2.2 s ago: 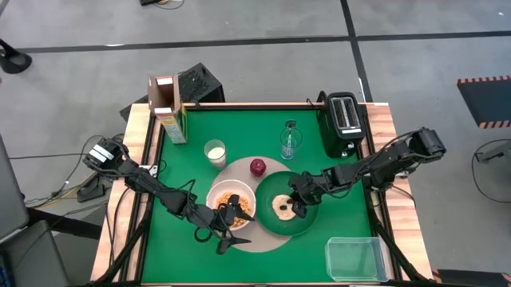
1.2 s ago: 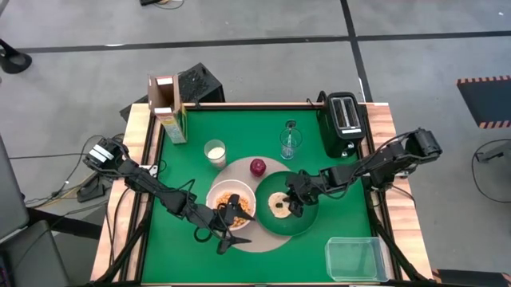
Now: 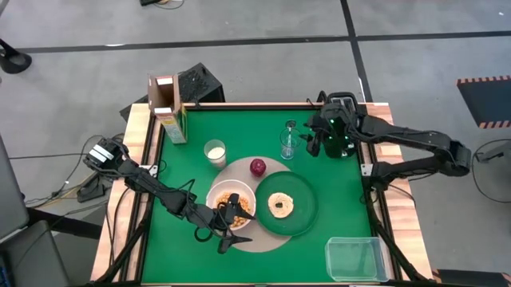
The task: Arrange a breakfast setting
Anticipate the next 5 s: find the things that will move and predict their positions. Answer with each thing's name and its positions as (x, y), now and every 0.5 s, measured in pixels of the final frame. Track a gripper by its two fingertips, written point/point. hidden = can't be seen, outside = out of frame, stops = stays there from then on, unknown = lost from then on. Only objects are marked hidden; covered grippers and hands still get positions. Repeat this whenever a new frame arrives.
spoon with light blue handle: (289, 139) (289, 139) (289, 139) (289, 139) (290, 138) (288, 141) (287, 146) (285, 150) (275, 175) (272, 189) (272, 192)
robot's left gripper: (255, 220)/(252, 240) (256, 217)/(254, 236) (256, 217)/(254, 236) (256, 217)/(254, 236) (256, 216)/(254, 236) (257, 209)/(256, 228) (256, 204)/(257, 224) (260, 198)/(264, 217) (256, 178)/(266, 196) (259, 173)/(270, 191) (260, 171)/(270, 191)
robot's right gripper: (298, 136)/(303, 125) (294, 130)/(298, 119) (288, 130)/(291, 119) (288, 125)/(289, 123) (288, 124)/(289, 123) (294, 119)/(294, 117) (294, 114)/(295, 113) (288, 134)/(288, 131) (273, 164)/(272, 162) (272, 182)/(272, 180) (273, 182)/(273, 180)

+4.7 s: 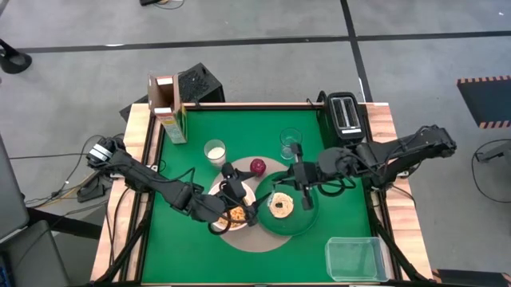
spoon with light blue handle: (272, 192) (272, 193) (269, 192) (267, 193) (266, 194) (264, 195) (266, 197) (240, 200) (211, 206) (192, 210) (191, 210)
robot's left gripper: (261, 172)/(271, 192) (260, 167)/(271, 187) (270, 168)/(276, 184) (271, 170)/(275, 181) (270, 170)/(274, 180) (272, 174)/(272, 175) (272, 174)/(272, 174) (254, 174)/(254, 174) (217, 178)/(217, 178) (194, 177)/(194, 177) (194, 181)/(194, 181)
robot's right gripper: (273, 182)/(273, 180) (273, 183)/(273, 181) (271, 183)/(271, 180) (265, 182)/(265, 180) (265, 182)/(265, 180) (265, 182)/(264, 179) (265, 185)/(264, 174) (290, 190)/(287, 176) (291, 204)/(289, 190) (293, 212)/(292, 199) (291, 210)/(290, 198)

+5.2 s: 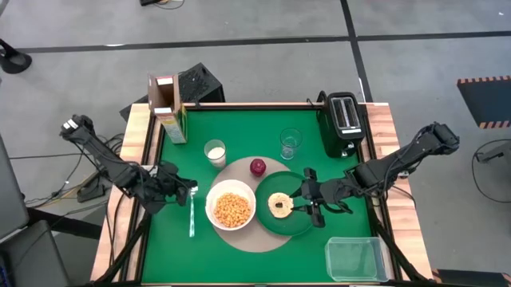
spoon with light blue handle: (192, 210) (198, 210) (201, 210) stops
robot's left gripper: (196, 181)/(196, 181) (203, 184)/(203, 184) (203, 184)/(203, 184) (206, 185)/(206, 185) (207, 184)/(207, 184) (206, 182)/(208, 185) (203, 183)/(206, 187) (205, 178)/(207, 183) (222, 181)/(222, 182) (225, 168)/(225, 168) (214, 158)/(214, 158)
robot's right gripper: (291, 209)/(290, 197) (291, 209)/(289, 197) (291, 209)/(289, 197) (288, 205)/(288, 192) (288, 204)/(288, 192) (288, 204)/(288, 192) (288, 204)/(288, 192) (288, 204)/(288, 192) (284, 195)/(284, 184) (288, 167)/(288, 162) (317, 158)/(316, 155)

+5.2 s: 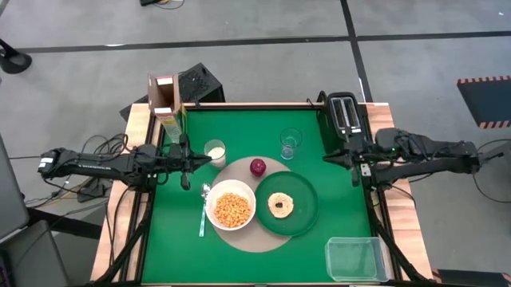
robot's left gripper: (212, 158)/(212, 158) (211, 159)/(211, 159) (211, 163)/(211, 163) (204, 164)/(204, 164) (200, 166)/(200, 166) stops
robot's right gripper: (322, 160)/(322, 157) (324, 165)/(323, 163) (318, 169)/(318, 166) (317, 171)/(316, 169) (316, 172)/(316, 169) stops

